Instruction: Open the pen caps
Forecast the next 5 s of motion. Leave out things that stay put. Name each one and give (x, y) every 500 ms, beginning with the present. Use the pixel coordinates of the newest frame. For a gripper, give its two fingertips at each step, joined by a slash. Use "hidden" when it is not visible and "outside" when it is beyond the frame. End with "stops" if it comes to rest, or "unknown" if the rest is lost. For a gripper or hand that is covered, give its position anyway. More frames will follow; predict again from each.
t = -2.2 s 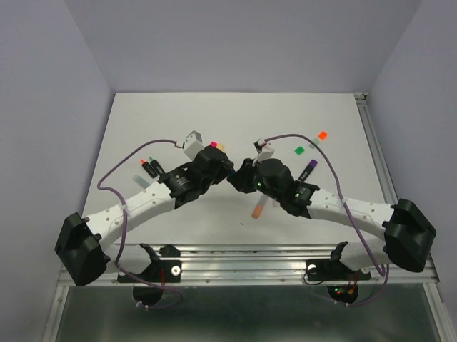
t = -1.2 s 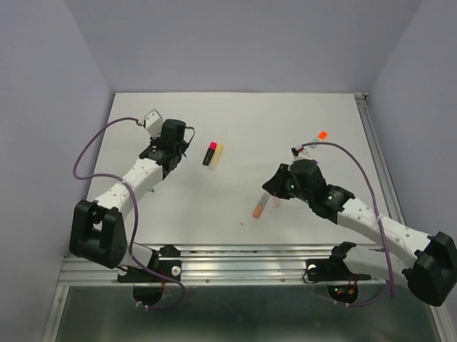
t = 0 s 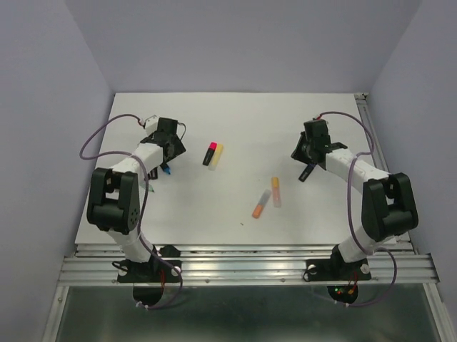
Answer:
pale orange cap: (257, 212) (257, 212) (257, 212) (257, 212) (257, 212) (257, 212) (257, 212) (257, 212) (250, 204) (249, 191) (252, 182)
robot's left gripper: (157, 162)/(176, 152) (167, 153)/(188, 144) (176, 155)/(196, 148) (197, 158)/(218, 155) (242, 183)/(264, 186) (251, 193)/(270, 198) (255, 194)/(270, 198) (258, 195)/(266, 197) (252, 193)/(258, 194) (243, 164)/(250, 162) (246, 167)/(251, 165)
robot's right gripper: (294, 155)/(297, 156) (301, 157)/(304, 158) (302, 158)/(308, 161) (296, 143)/(318, 152) (307, 164)/(329, 173) (307, 167)/(329, 177) (306, 168)/(328, 177) (305, 168)/(327, 178) (301, 165)/(322, 172) (274, 182)/(288, 182) (249, 191)/(265, 188)

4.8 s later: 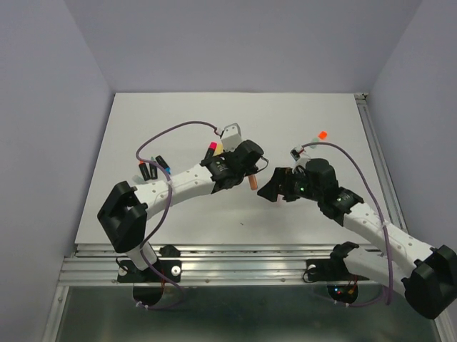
translucent grey highlighter with orange tip: (251, 171) hidden hidden (208, 145) (181, 151) (176, 164) stops
pale orange cap: (253, 182) (252, 182) (252, 191) (254, 206) (264, 207) (279, 188) (296, 174) (312, 155) stops
robot's left gripper: (246, 165)/(252, 163) (247, 169)/(252, 166) (243, 166)/(248, 164) (187, 135)/(192, 130) (170, 146)/(175, 143) (171, 160)/(176, 158) (165, 163)/(182, 157) (174, 152)/(195, 146) (184, 153)/(205, 150) (193, 152)/(214, 149) (192, 153)/(211, 152)
robot's right gripper: (256, 192)/(272, 190) (243, 188)/(255, 185) (245, 187)/(248, 186) (249, 213)/(250, 212) (257, 211)/(260, 210) (275, 187)/(279, 187) (292, 170)/(296, 171) (312, 152)/(316, 154) (310, 152)/(317, 155) (303, 138)/(324, 147) (306, 148)/(327, 158)

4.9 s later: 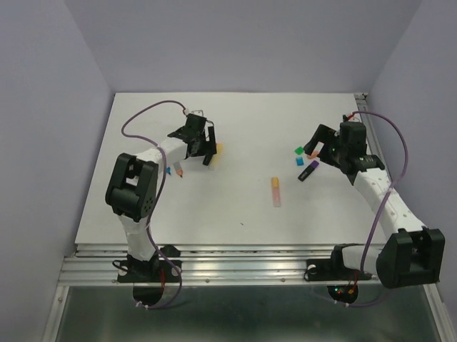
black highlighter with pink tip: (208, 155) (208, 155) (206, 153) (206, 153) (199, 151) (232, 172) (249, 185) (254, 188) (255, 188) (255, 188) (250, 187)
pink cap: hidden (214, 145) hidden hidden hidden (244, 165) (253, 174) hidden hidden hidden hidden
robot's left gripper: (192, 153)/(212, 151) (191, 157)/(211, 156) (196, 157)/(212, 157) (203, 154)/(209, 154) (197, 153)/(203, 153) (234, 174)/(240, 176) (247, 188)/(254, 190) (252, 184)/(259, 187) (254, 186)/(260, 188) (254, 186)/(260, 187) (246, 186)/(252, 187)
robot's right gripper: (305, 147)/(326, 156) (305, 152)/(325, 161) (305, 152)/(325, 161) (305, 152)/(325, 161) (297, 157)/(316, 164) (264, 181)/(279, 185) (253, 171)/(269, 177) (251, 174)/(258, 176) (252, 172)/(257, 174) (255, 170)/(258, 172) (248, 166)/(251, 168)

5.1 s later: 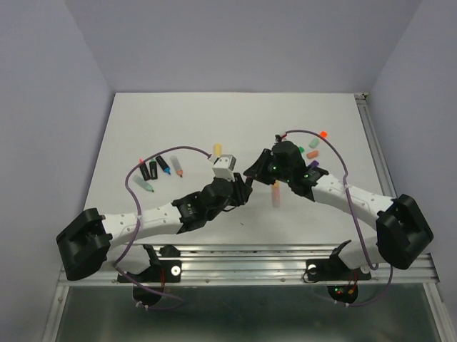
black highlighter with pink tip: (248, 186) (283, 141) (274, 147) (268, 170) (264, 176) (262, 176) (259, 170) (262, 148) (268, 162) (268, 167) (268, 167)
pink cap: hidden hidden (278, 135) (271, 158) (266, 163) (265, 163) (263, 157) (267, 134) (273, 149) (273, 154) (272, 155)
robot's left gripper: (245, 190)/(251, 191) (253, 232)/(253, 232) (242, 207)/(263, 213) (250, 175)/(271, 182) (264, 168)/(276, 173) (268, 167)/(272, 170) (256, 178)/(259, 180) (250, 190)/(254, 193) (260, 169)/(276, 179) (266, 164)/(282, 172) (271, 168)/(275, 170)
robot's right gripper: (246, 170)/(249, 172) (285, 127)/(287, 129) (272, 128)/(275, 129) (261, 153)/(263, 154) (258, 158)/(259, 158) (259, 153)/(259, 153) (256, 150)/(256, 150) (263, 123)/(264, 124) (266, 140)/(267, 141) (265, 147)/(266, 149) (265, 148)/(266, 149)

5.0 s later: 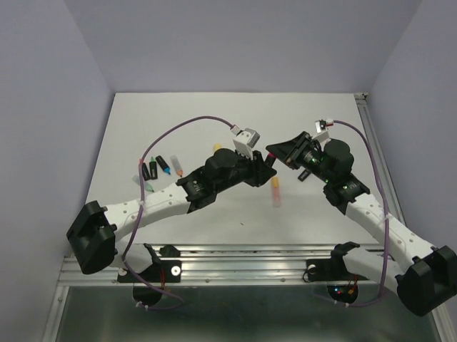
black highlighter with pink tip: (268, 167) (265, 171) (264, 175) (265, 179) (264, 179) (281, 151) (276, 170) (274, 178) (268, 186) (266, 187) (264, 188)
pink cap: (272, 155) (270, 158) (269, 162) (269, 166) (268, 165) (287, 139) (280, 156) (279, 163) (270, 171) stops
robot's left gripper: (271, 168)/(275, 170) (268, 172)/(273, 175) (266, 175)/(271, 178) (266, 182)/(273, 184) (257, 195)/(263, 197) (255, 215)/(267, 223) (254, 189)/(273, 198) (257, 174)/(277, 186) (273, 178)/(283, 191) (273, 182)/(277, 189) (272, 185)/(274, 186)
robot's right gripper: (265, 148)/(266, 149) (265, 150)/(269, 153) (267, 153)/(268, 154) (267, 157)/(270, 158) (263, 159)/(266, 161) (286, 128)/(288, 129) (275, 149)/(277, 150) (274, 156)/(274, 156) (264, 163)/(264, 163) (266, 161)/(266, 160) (262, 163)/(262, 162)

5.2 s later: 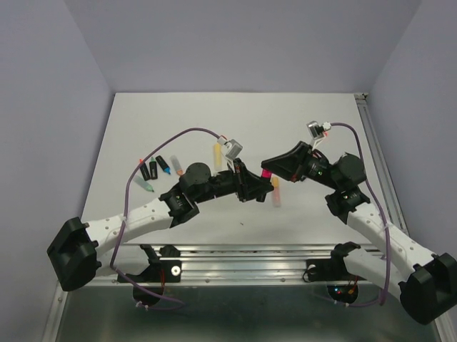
black highlighter with pink tip: (263, 189) (261, 190) (254, 186) (244, 179) hidden hidden hidden hidden (185, 172) stops
pink cap: (266, 173) (264, 175) (258, 172) (249, 164) hidden hidden hidden (306, 155) (303, 157) hidden hidden
robot's left gripper: (272, 184)/(273, 186) (269, 185)/(271, 187) (269, 187)/(271, 188) (254, 178)/(256, 179) (256, 198)/(257, 200) (211, 159)/(214, 158) (185, 164)/(189, 162) (178, 164)/(186, 161) (175, 164)/(193, 159) (194, 153)/(215, 149) (208, 160)/(228, 159)
robot's right gripper: (261, 163)/(261, 162) (258, 168)/(259, 166) (259, 167)/(260, 166) (248, 151)/(249, 150) (297, 96)/(300, 97) (305, 130)/(308, 132) (306, 145)/(309, 147) (307, 149)/(311, 151) (303, 148)/(316, 154) (303, 134)/(324, 145) (304, 155)/(325, 163)

